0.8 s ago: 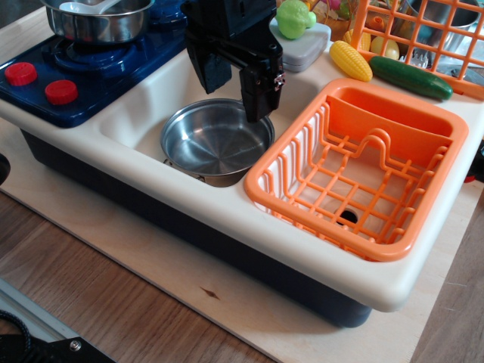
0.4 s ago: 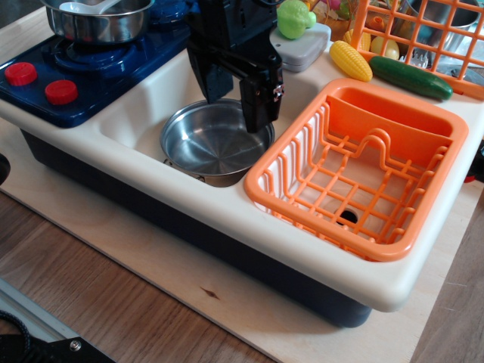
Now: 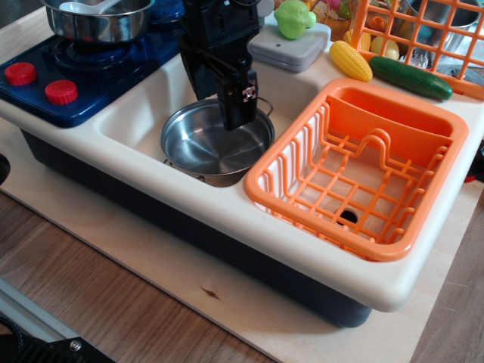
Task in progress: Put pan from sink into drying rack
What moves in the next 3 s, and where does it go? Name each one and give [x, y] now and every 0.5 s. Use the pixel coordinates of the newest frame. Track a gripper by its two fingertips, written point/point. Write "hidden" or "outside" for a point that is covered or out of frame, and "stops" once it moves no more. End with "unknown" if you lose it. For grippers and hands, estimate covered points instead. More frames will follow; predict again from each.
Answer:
small steel pan: [217, 141] [217, 141] [217, 141] [223, 140] [222, 119] [264, 91] [290, 74]
black robot gripper: [201, 99]/[231, 129] [200, 99]/[223, 131] [202, 108]/[220, 139] [201, 127]/[209, 139] [188, 92]/[194, 100] [219, 62]/[223, 70] [237, 45]/[241, 51]

